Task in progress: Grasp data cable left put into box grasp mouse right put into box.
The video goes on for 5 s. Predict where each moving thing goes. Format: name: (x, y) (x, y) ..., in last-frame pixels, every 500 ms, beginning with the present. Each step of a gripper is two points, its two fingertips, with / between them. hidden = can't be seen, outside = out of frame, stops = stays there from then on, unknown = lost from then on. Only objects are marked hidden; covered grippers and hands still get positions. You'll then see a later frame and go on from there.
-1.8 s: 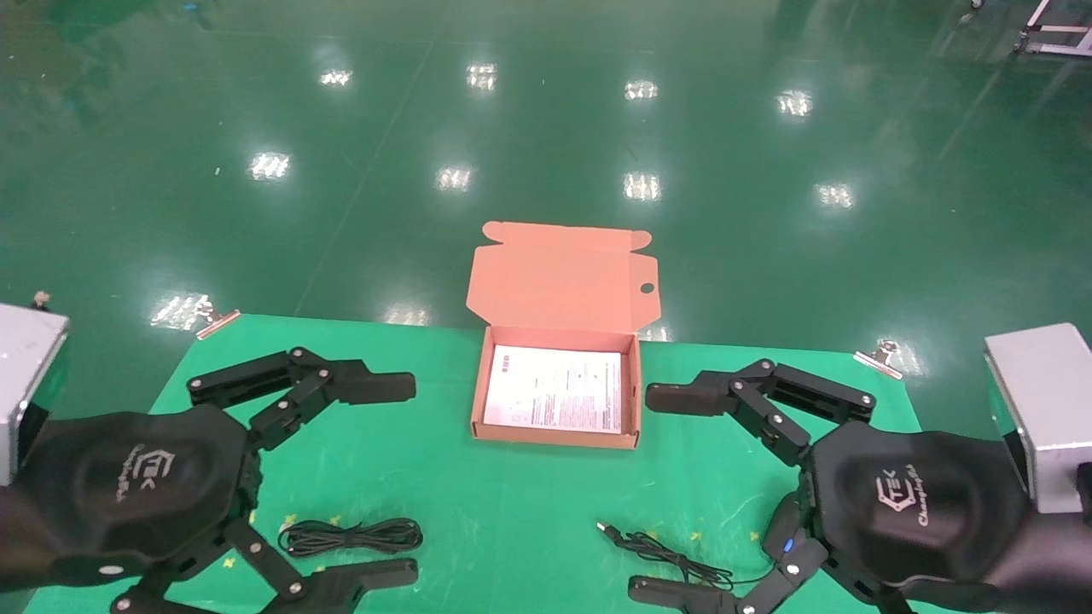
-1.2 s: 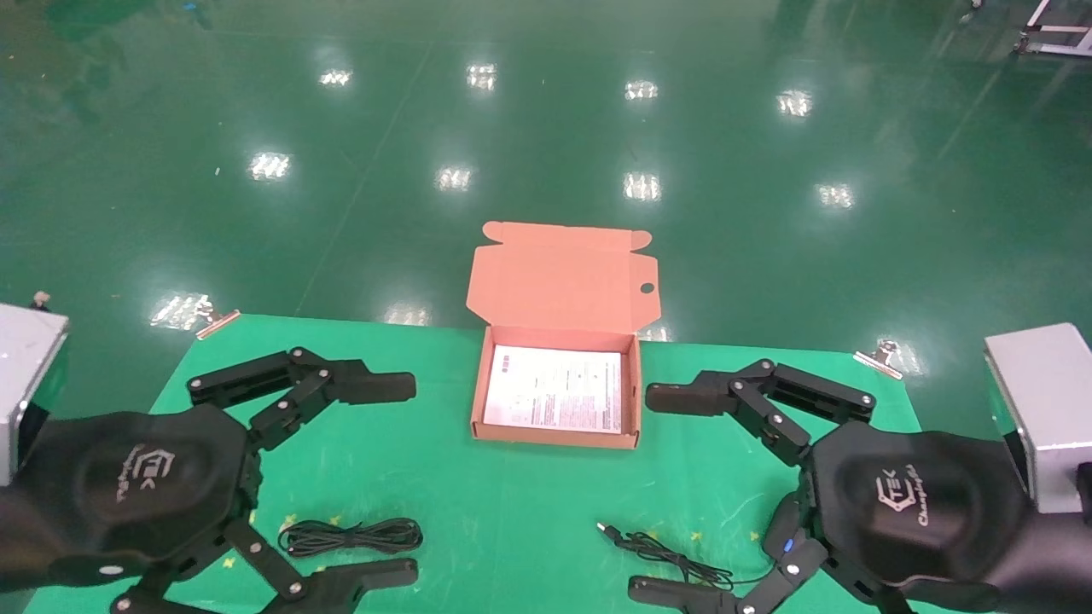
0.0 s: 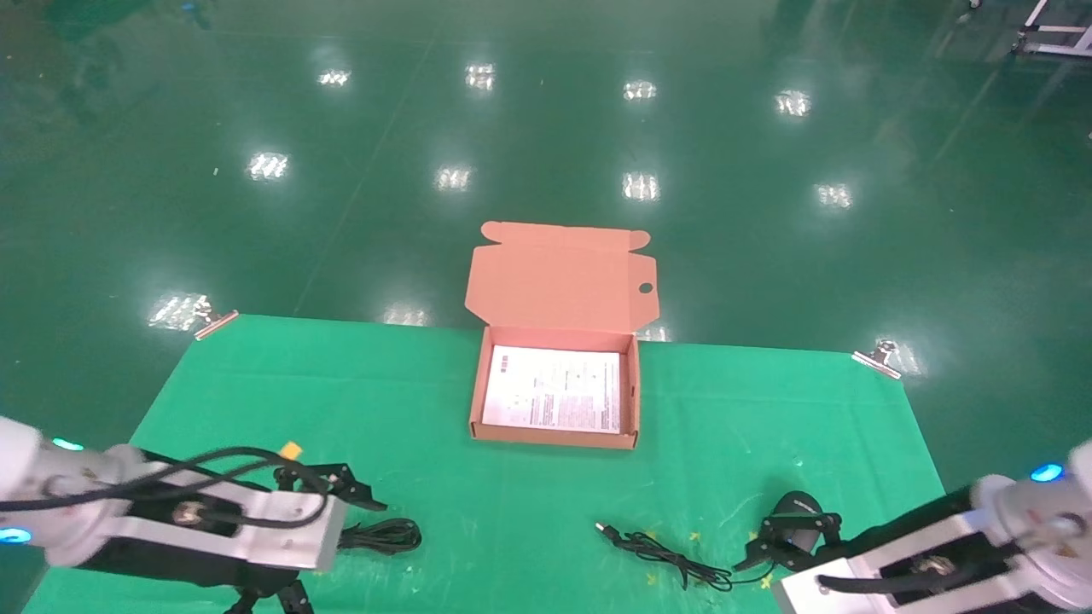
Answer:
coiled black data cable: (350, 537) (350, 537) (350, 537) (350, 537) (350, 537) (350, 537) (335, 510) (321, 482) (319, 426) (376, 262) (432, 163)
black wired mouse: (792, 527) (792, 527) (792, 527) (792, 527) (792, 527) (792, 527) (793, 518) (794, 509) (769, 456) (652, 264) (586, 210)
robot's left gripper: outside/(380, 539) (334, 609)/(353, 530) (351, 588)/(353, 519) (356, 580)/(353, 515) (356, 580)/(352, 518) (359, 573)/(356, 527) (361, 560)/(360, 540) (351, 545)/(350, 537) (317, 429)/(317, 421) (378, 277)/(377, 268) (424, 183)/(422, 173)
robot's right gripper: outside/(743, 589) outside/(759, 560) outside/(728, 544) (705, 603)/(693, 531) (698, 600)/(687, 532) (696, 593)/(687, 539) (692, 578)/(687, 553) (693, 562)/(692, 556) (733, 409)/(733, 405) (658, 204)/(658, 199) (556, 88)/(557, 83)

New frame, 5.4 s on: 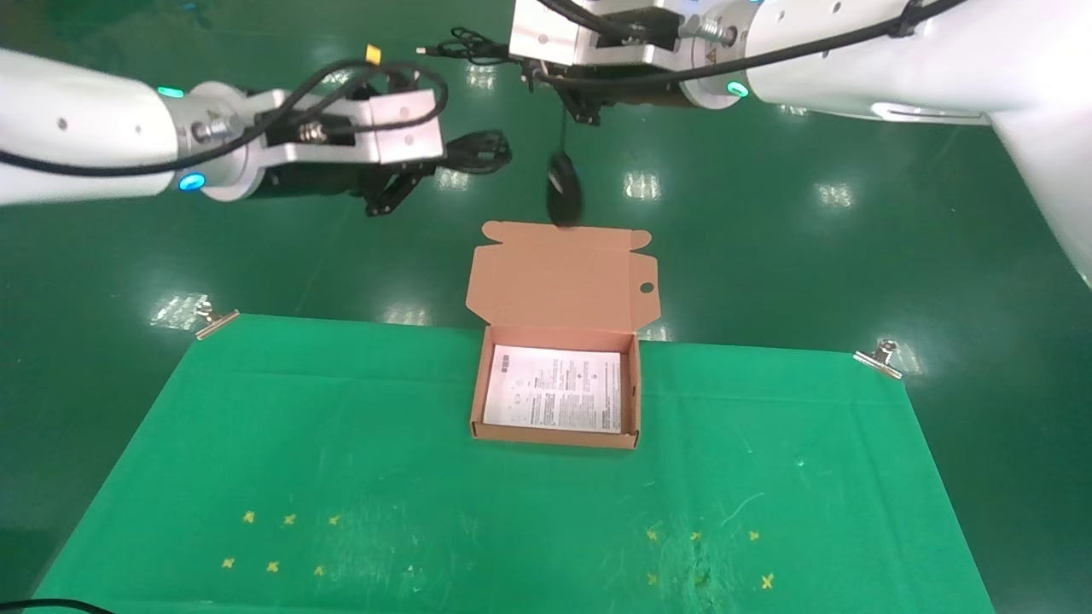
coiled black data cable: (432, 155) (372, 196) (345, 213) (346, 213) (346, 213) (359, 219) (417, 263) (502, 330) (543, 348) (573, 355) (583, 366)
black wired mouse: (563, 189) (565, 261) (544, 330) (539, 384) (530, 404) stops
robot's left gripper: (420, 174)/(419, 164) (365, 212)/(364, 203) (340, 224)/(339, 215) (340, 224)/(339, 215) (340, 224)/(339, 216) (347, 228)/(346, 219) (409, 273)/(408, 265) (495, 335)/(495, 327) (549, 358)/(550, 351) (575, 363)/(576, 356) (572, 361)/(573, 345)
robot's right gripper: (536, 82)/(536, 77) (536, 171)/(536, 166) (522, 268)/(522, 264) (515, 321)/(516, 318) (547, 362)/(547, 358) (552, 382)/(553, 378) (582, 376)/(585, 363) (647, 362)/(657, 326) (704, 360)/(722, 301) (729, 350)/(750, 283) (729, 337)/(750, 269)

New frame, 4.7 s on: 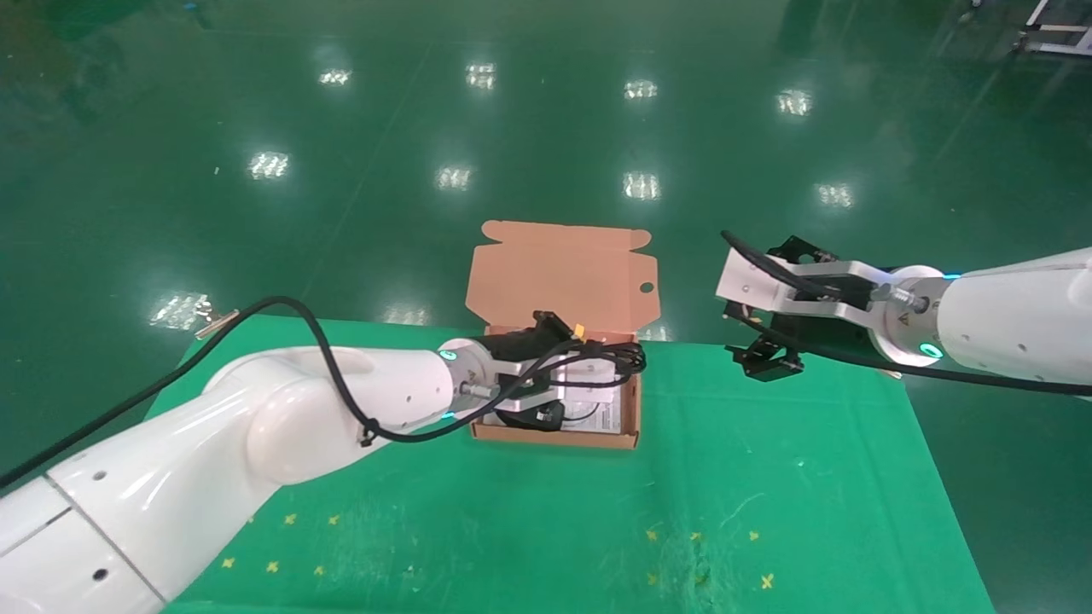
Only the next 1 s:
coiled black data cable: (585, 358) (581, 372) (577, 385)
robot's left gripper: (577, 366)/(578, 357) (566, 333)/(565, 309) (545, 312)/(533, 261)
robot's right gripper: (730, 349)/(750, 281) (734, 317)/(753, 246) (736, 314)/(746, 240)

